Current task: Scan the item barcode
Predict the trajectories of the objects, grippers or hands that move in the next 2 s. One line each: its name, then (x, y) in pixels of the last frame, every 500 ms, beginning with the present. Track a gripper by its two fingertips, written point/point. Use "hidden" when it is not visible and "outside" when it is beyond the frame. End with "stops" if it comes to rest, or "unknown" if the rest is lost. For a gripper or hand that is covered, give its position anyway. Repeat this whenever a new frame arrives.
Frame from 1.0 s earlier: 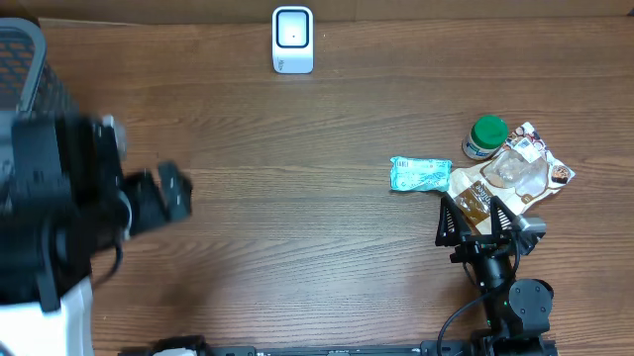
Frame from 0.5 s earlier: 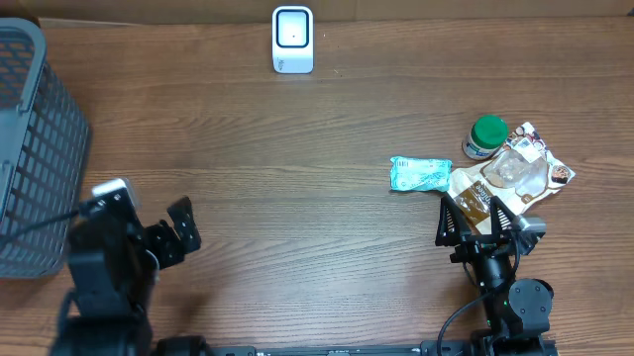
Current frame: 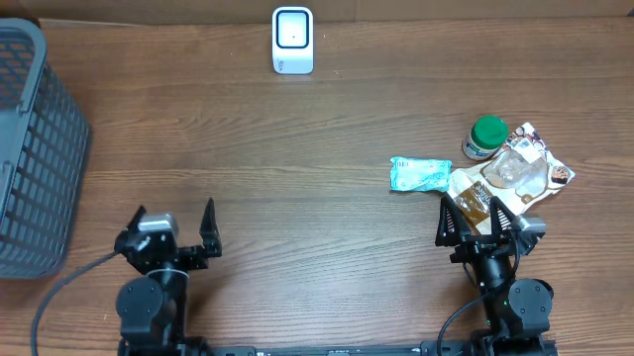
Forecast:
robot's left gripper: (145, 209)/(201, 202) (153, 214)/(209, 212) (159, 207)/(215, 210) stops

